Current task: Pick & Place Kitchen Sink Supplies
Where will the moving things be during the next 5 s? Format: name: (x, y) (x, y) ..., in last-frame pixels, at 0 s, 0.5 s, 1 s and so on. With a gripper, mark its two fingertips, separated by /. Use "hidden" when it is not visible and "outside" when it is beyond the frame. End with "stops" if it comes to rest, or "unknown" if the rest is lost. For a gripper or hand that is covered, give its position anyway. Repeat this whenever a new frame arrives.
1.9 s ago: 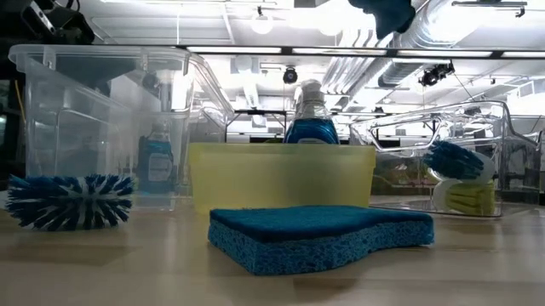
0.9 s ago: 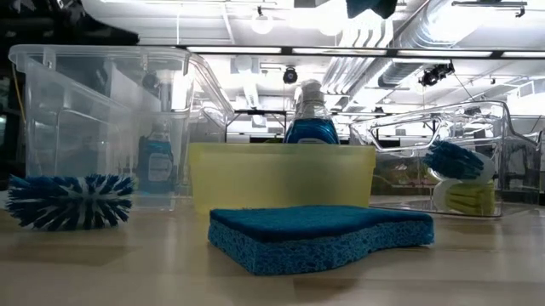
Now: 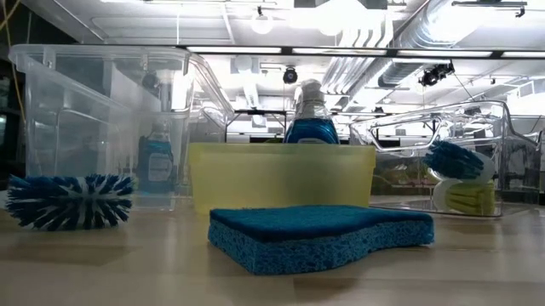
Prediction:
blue sponge: hidden hidden hidden hidden hidden hidden hidden (183, 26) (169, 89) (166, 122) (171, 139)
robot's left gripper: outside outside outside outside outside outside outside (213, 6)/(213, 6) (172, 80)/(172, 80) (164, 110)/(164, 110) (170, 122)/(169, 122)

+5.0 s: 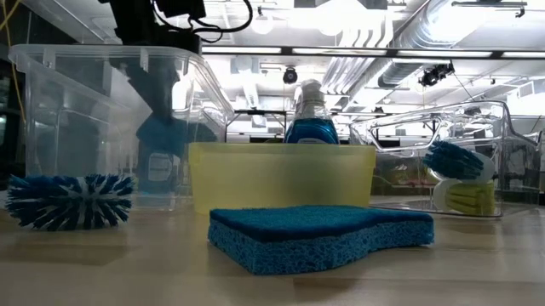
blue sponge: (171, 139) (149, 174) stops
robot's left gripper: (170, 122)/(169, 122) (171, 122)/(168, 122) (190, 87)/(188, 84) (200, 50)/(198, 44) (192, 30)/(190, 23) stops

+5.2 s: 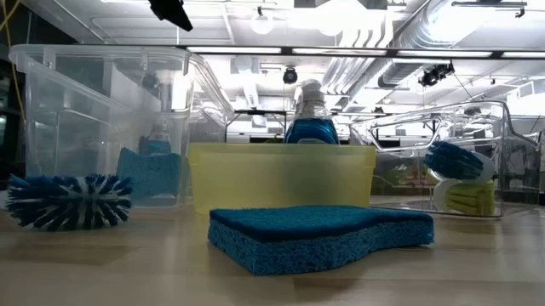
blue sponge: hidden (528, 196) (456, 91) (368, 19) hidden (295, 0) (289, 0) (282, 1) (279, 2) (283, 5) (300, 9)
robot's left gripper: (192, 27)/(188, 19) (192, 27)/(189, 19) (191, 28)/(188, 20) (205, 15)/(203, 5) outside outside outside outside outside outside outside
robot's right gripper: outside outside outside (391, 27)/(391, 27) outside outside outside (294, 3)/(294, 3) (295, 9)/(295, 9) (298, 18)/(298, 18) (324, 10)/(324, 10)

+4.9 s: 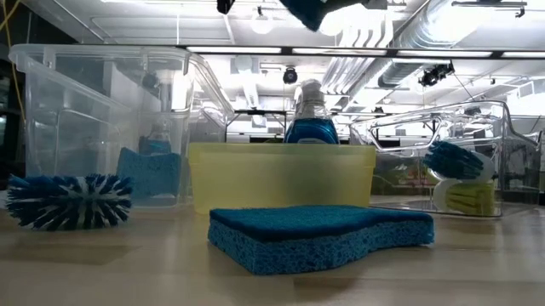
blue sponge: (303, 6) (289, 19) (277, 25) (275, 27) (272, 31) (256, 41) (227, 44) (198, 55) (172, 99) (163, 135) (161, 144)
robot's left gripper: outside outside (264, 14)/outside (260, 17)/(264, 6) (259, 15)/(259, 14) (244, 28)/(244, 28) (214, 22)/(214, 22) (185, 34)/(185, 33) (164, 78)/(164, 77) (154, 116)/(154, 116) (154, 118)/(154, 118)
robot's right gripper: (321, 13)/(321, 13) (314, 25)/(314, 25) (304, 28)/(304, 28) (302, 27)/(302, 27) (302, 27)/(302, 27) (310, 25)/(306, 25) (342, 13)/(341, 17) (354, 1)/(353, 6) stops

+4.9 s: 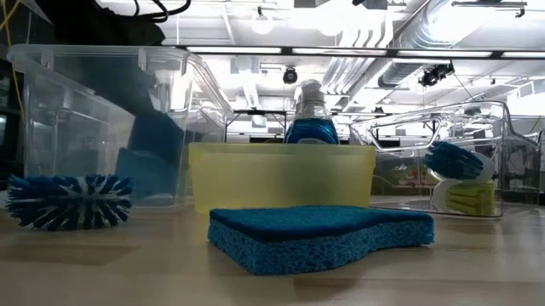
blue sponge: (162, 143) (158, 148) (162, 149) (145, 164) (142, 175) (145, 180) stops
robot's left gripper: (154, 118)/(154, 118) (149, 127)/(149, 127) (151, 127)/(153, 126) (146, 130)/(153, 127) (160, 110)/(165, 105) (181, 65)/(186, 59) (203, 8)/outside outside outside stops
robot's right gripper: (354, 1)/(353, 6) outside/(353, 5) outside/(352, 5) outside/(352, 5) outside/(352, 5) outside/(352, 5) outside outside outside outside/(371, 0) (408, 82)/(367, 94)

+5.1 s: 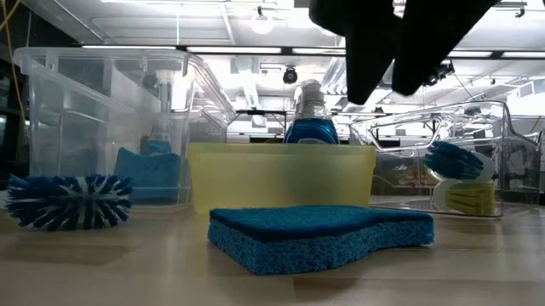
blue sponge: (317, 237) (317, 237) (316, 229) (316, 220) (317, 212) (312, 163) (303, 55) hidden hidden (267, 3) (263, 2)
robot's right gripper: (400, 94)/(360, 102) (424, 182)/(371, 173) (442, 240)/(389, 220) (417, 256)/(393, 243) (404, 245)/(403, 245) (402, 189)/(401, 188) (387, 44)/(386, 45) outside outside outside outside

